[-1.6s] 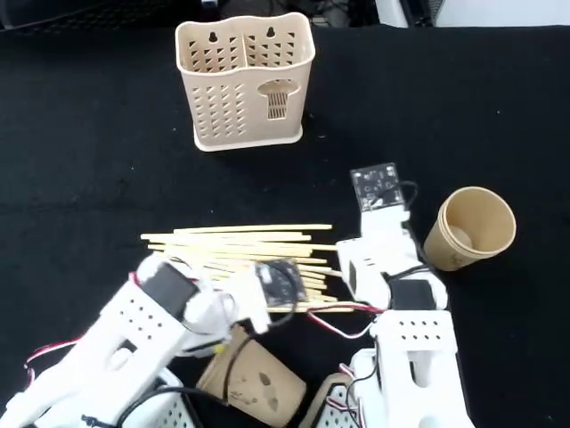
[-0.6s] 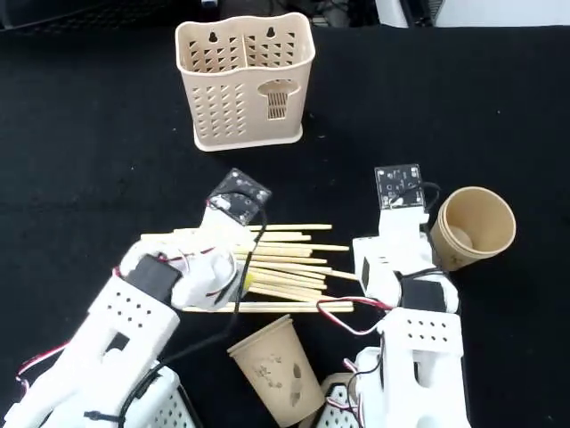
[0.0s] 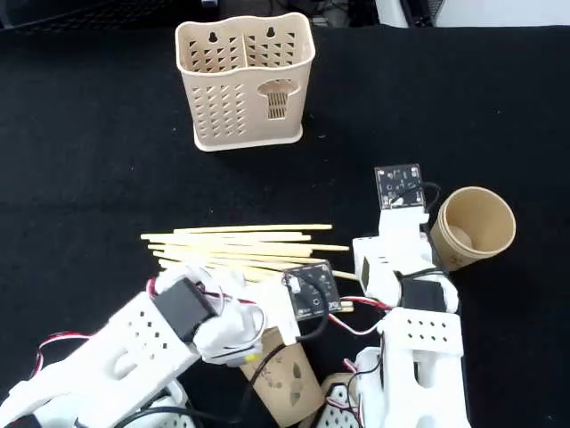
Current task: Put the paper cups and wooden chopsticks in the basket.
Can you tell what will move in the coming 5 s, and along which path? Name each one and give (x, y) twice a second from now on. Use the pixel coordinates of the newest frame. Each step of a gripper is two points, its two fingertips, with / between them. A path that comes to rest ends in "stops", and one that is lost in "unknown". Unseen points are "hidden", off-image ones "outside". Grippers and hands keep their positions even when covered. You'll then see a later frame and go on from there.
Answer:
brown paper cup: (277, 371) (279, 373) (281, 374) (283, 373) (286, 360) (277, 352) (276, 375) (277, 381) (279, 382) (292, 385) (292, 385)
left gripper: (255, 328)/(261, 350) (260, 333)/(264, 355) (263, 337)/(265, 358) (264, 340)/(265, 352) (262, 327)/(264, 336) (248, 307)/(253, 314) (224, 311)/(232, 320) (224, 319)/(234, 329) (237, 319)/(248, 331) (242, 314)/(251, 323) (127, 287)/(136, 287)
right gripper: (378, 284)/(388, 283) (378, 284)/(388, 283) (378, 284)/(388, 283) (378, 284)/(388, 283) (378, 284)/(388, 283) (378, 284)/(388, 283) (378, 284)/(388, 283) (369, 299)/(378, 292) (371, 305)/(380, 296) (371, 305)/(380, 296) (365, 317)/(369, 296)

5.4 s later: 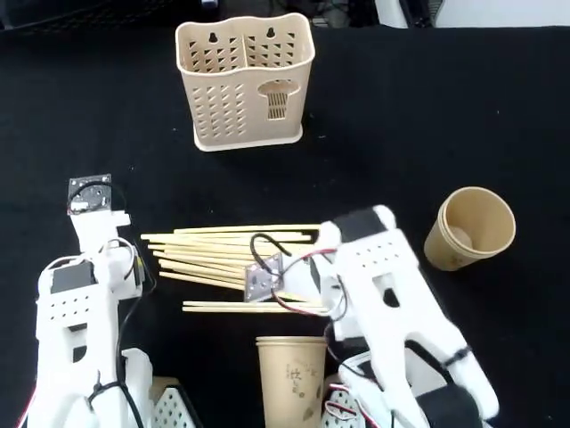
brown paper cup: (292, 385) (292, 385) (281, 358) (270, 332) (329, 268) (434, 180) (492, 163) (518, 194) (527, 201) (512, 211) (500, 214)
right gripper: (324, 318)/(326, 288) (307, 339)/(301, 310) (305, 331)/(300, 311) (304, 324)/(299, 312) (359, 278)/(358, 269) (454, 205)/(457, 197) (505, 190)/(510, 181) (527, 212)/(532, 203) (538, 218)/(542, 210) (521, 228)/(525, 219) (508, 229)/(511, 220)

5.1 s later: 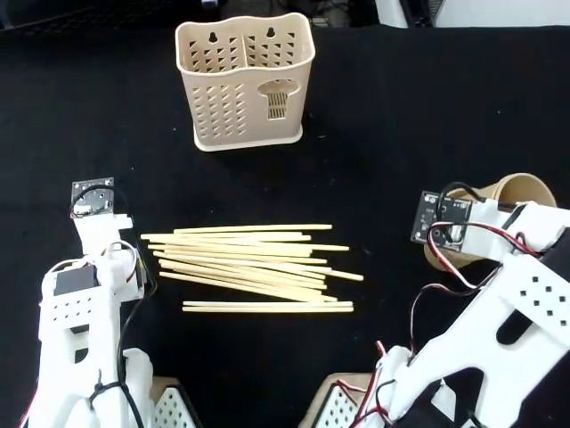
brown paper cup: (498, 214) (475, 225) stops
beige plastic basket: (245, 82) (245, 82) (245, 82) (245, 82) (245, 82) (245, 82) (245, 84) (247, 88) (248, 93) (243, 107) (239, 120)
left gripper: (130, 288)/(139, 288) (130, 288)/(139, 288) (130, 288)/(139, 288) (126, 285)/(137, 284) (122, 224)/(139, 219) (118, 124)/(143, 114) (125, 67)/(152, 57) (149, 75)/(168, 69) (172, 83)/(184, 81) (174, 96)/(183, 96) (169, 108)/(178, 108)
right gripper: (506, 228)/(509, 219) (492, 234)/(501, 212) (474, 236)/(490, 220) (478, 229)/(498, 220) (496, 231)/(517, 226) (515, 242)/(536, 240) (523, 248)/(546, 248) (518, 247)/(542, 247) (513, 246)/(538, 247) (511, 245)/(536, 247) (510, 240)/(536, 243)

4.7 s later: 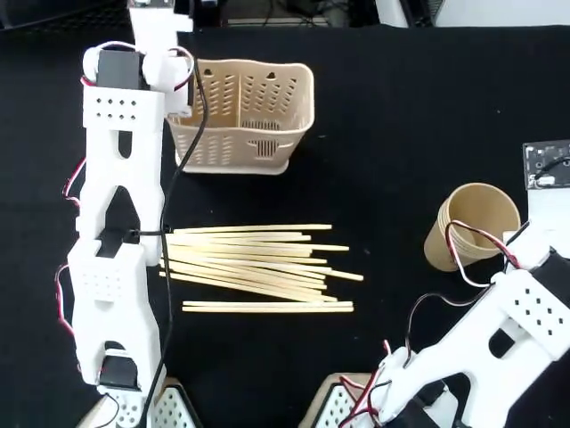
brown paper cup: (475, 225) (475, 225) (458, 190) (441, 155) (425, 120) (307, 99) (280, 101) (280, 97) (282, 98) (280, 92) (278, 87)
stack of brown paper cups: (470, 228) (470, 228) (455, 193) (439, 158) (423, 122) (306, 100) (278, 102) (279, 102) (281, 105) (279, 102) (278, 98)
beige plastic basket: (239, 115) (240, 124) (239, 124) (239, 125) (239, 125) (239, 125) (239, 126) (243, 126) (248, 125) stops
left gripper: (169, 103)/(178, 103) (169, 111)/(178, 111) (169, 112)/(178, 112) (169, 114)/(178, 114) (168, 116)/(177, 116) (169, 124)/(178, 124) (169, 125)/(178, 125) (174, 126)/(183, 126) (180, 122)/(189, 122) (171, 94)/(191, 87) (138, 68)/(167, 56)
right gripper: (511, 245)/(536, 247) (509, 236)/(536, 241) (492, 199)/(515, 202) (476, 162)/(493, 162) (460, 125)/(472, 123) (334, 90)/(347, 87) (302, 96)/(316, 93) (300, 94)/(318, 90) (355, 87)/(382, 85) (388, 126)/(413, 125) (400, 186)/(419, 185)

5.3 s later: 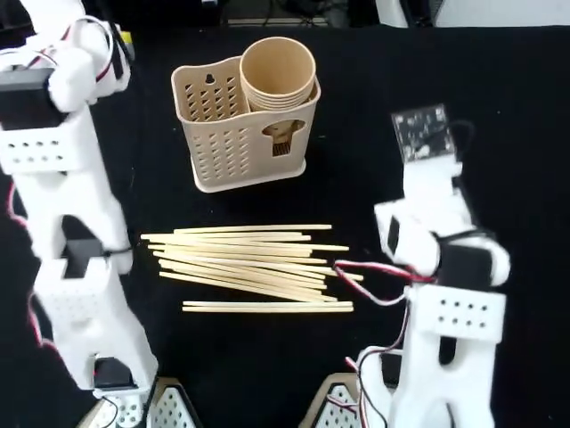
wooden chopstick: (267, 304) (267, 304) (267, 304) (267, 304) (267, 304) (266, 297) (268, 307) (268, 306) (269, 306) (243, 287) (238, 290)
wooden chopstick: (268, 309) (268, 309) (268, 309) (268, 309) (268, 309) (266, 304) (269, 312) (269, 312) (270, 311) (254, 288) (254, 286)
left gripper: (100, 61)/(128, 48) (151, 218)/(180, 228) (203, 287)/(222, 312) (220, 294)/(238, 321) (229, 298)/(241, 323) (232, 300)/(238, 312) (234, 309)/(239, 318) (236, 309)/(240, 318) (238, 309)/(242, 317) (220, 300)/(224, 307) (216, 303)/(221, 309)
right gripper: (396, 230)/(412, 227) (410, 285)/(422, 285) (411, 308)/(421, 309) stops

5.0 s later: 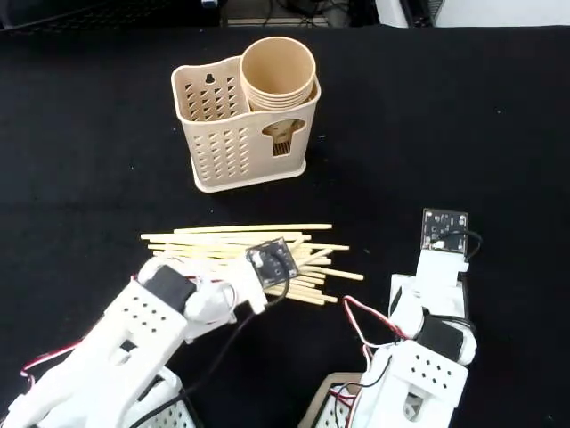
wooden chopstick: (238, 290) (241, 295) (241, 295) (246, 300) (247, 304) (248, 305) (248, 305) (248, 305) (248, 305) (246, 303) (244, 300)
wooden chopstick: (254, 286) (248, 307) (248, 307) (254, 312) (255, 317) (256, 318) (256, 326) (257, 334) (260, 336) (258, 330) (255, 323)
left gripper: (216, 303)/(221, 309) (214, 315)/(222, 329) (216, 314)/(224, 329) (215, 311)/(219, 319) (215, 314)/(222, 327) (213, 300)/(226, 318) (213, 308)/(225, 328) (216, 321)/(226, 341) (224, 331)/(231, 348) (221, 330)/(228, 344) (212, 323)/(220, 335)

